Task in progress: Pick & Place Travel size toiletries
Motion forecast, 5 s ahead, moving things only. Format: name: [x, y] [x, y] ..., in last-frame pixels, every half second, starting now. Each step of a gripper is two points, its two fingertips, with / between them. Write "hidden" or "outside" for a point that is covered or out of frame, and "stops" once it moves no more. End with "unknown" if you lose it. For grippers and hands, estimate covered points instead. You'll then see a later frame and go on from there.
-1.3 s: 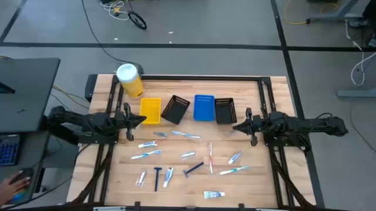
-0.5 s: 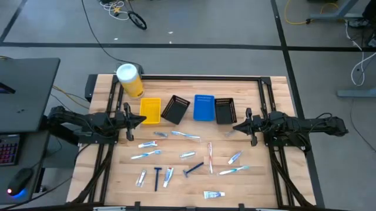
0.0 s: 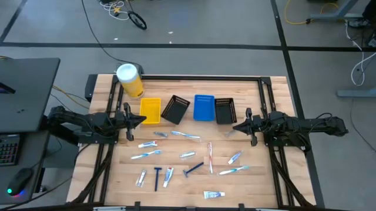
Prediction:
robot's left gripper: [146, 117]/[147, 118] [146, 117]/[147, 118] [146, 117]/[147, 118] [146, 117]/[147, 118] [146, 117]/[147, 118] [146, 117]/[147, 118] [146, 117]/[146, 118] [149, 120]/[149, 124] [154, 125]/[154, 131] [149, 140]/[150, 146] [146, 144]/[148, 149]
robot's right gripper: [233, 128]/[233, 128] [233, 128]/[233, 128] [233, 128]/[233, 128] [233, 128]/[233, 128] [233, 128]/[233, 128] [233, 128]/[233, 128] [233, 128]/[233, 128] [233, 127]/[233, 127] [236, 108]/[236, 108] [231, 118]/[231, 117] [231, 118]/[231, 117]

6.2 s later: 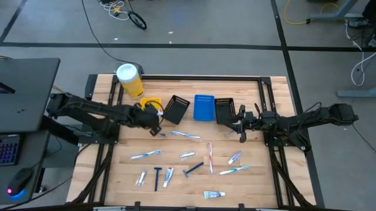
robot's left gripper: [153, 116]/[155, 118] [148, 109]/[150, 112] [149, 109]/[152, 112] [161, 119]/[162, 123] [165, 135]/[165, 142] [165, 132]/[165, 139] [165, 135]/[165, 137] [165, 136]/[165, 136] [172, 132]/[172, 132] [180, 110]/[180, 110] [178, 108]/[179, 108]
robot's right gripper: [224, 124]/[224, 119] [216, 130]/[216, 126] [204, 135]/[204, 131] stops

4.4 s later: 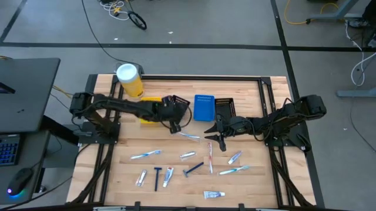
blue and white toothbrush: [186, 135] [186, 135] [186, 135] [186, 135] [186, 135] [186, 135] [186, 135] [187, 134] [188, 128] [205, 114] [209, 111]
robot's left gripper: [180, 113]/[180, 113] [178, 107]/[178, 108] [179, 106]/[180, 109] [176, 105]/[177, 108] [171, 116]/[172, 119] [174, 114]/[176, 117] [175, 111]/[177, 115] [175, 108]/[176, 111] stops
robot's right gripper: [204, 138]/[204, 133] [205, 138]/[205, 133] [205, 137]/[205, 132] [206, 139]/[205, 134] [203, 131]/[204, 126] [193, 136]/[193, 130] [192, 139]/[193, 132] [195, 138]/[195, 135] [195, 137]/[195, 136] [213, 117]/[214, 117] [214, 116]/[215, 115]

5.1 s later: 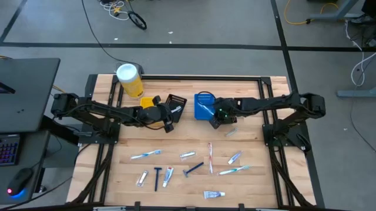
dark blue razor: [193, 169] [193, 169] [193, 169] [193, 169] [193, 169] [193, 169] [193, 168] [193, 168] [196, 160] [215, 125] hidden
robot's left gripper: [176, 109]/[177, 111] [176, 109]/[177, 111] [177, 111]/[178, 114] [178, 115]/[179, 118] [178, 115]/[179, 118] [179, 115]/[180, 118] [179, 115]/[180, 118] [179, 116]/[180, 119] [179, 119]/[180, 122] [180, 118]/[181, 120] [180, 114]/[181, 117]
robot's right gripper: [214, 116]/[215, 114] [213, 116]/[216, 113] [234, 140]/[235, 136] [221, 151]/[221, 147] [217, 156]/[216, 152] [204, 161]/[203, 156] [194, 171]/[193, 164] [196, 170]/[195, 163] [196, 170]/[196, 168] [212, 134]/[212, 132] [230, 114]/[231, 113]

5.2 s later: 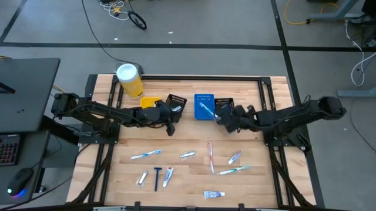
robot's left gripper: [180, 113]/[182, 116] [180, 114]/[182, 117] [172, 127]/[173, 129] [168, 147]/[169, 150] [174, 152]/[174, 155] [177, 147]/[178, 150] [172, 161]/[175, 165] [165, 176]/[169, 180] [167, 179]/[171, 183] [163, 176]/[167, 181] [164, 176]/[168, 181]
robot's right gripper: [230, 115]/[232, 114] [220, 108]/[223, 104] [209, 115]/[211, 110] [209, 112]/[211, 107] [208, 105]/[210, 99] [208, 99]/[210, 94] [208, 98]/[210, 92] [206, 103]/[208, 97] stops

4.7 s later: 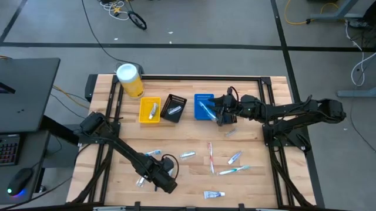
white and blue toothpaste tube: [168, 177] [168, 177] [169, 179] [170, 177] hidden hidden hidden hidden hidden [148, 111] [148, 111]
robot's left gripper: [165, 178]/[169, 182] [164, 177]/[168, 181] [165, 179]/[169, 184] [170, 176]/[171, 178] [160, 137]/[162, 139] [148, 113]/[150, 114] [149, 111]/[153, 114] [160, 115]/[163, 119] [156, 153]/[159, 157] [146, 175]/[150, 179] [145, 177]/[149, 181]
robot's right gripper: [206, 105]/[208, 100] [206, 106]/[208, 100] [206, 106]/[208, 100] [206, 106]/[208, 101] [206, 105]/[208, 100] [206, 105]/[208, 100] [206, 110]/[208, 105] [204, 121]/[205, 114] [202, 104]/[204, 97] [207, 86]/[212, 80] [208, 80]/[213, 74]

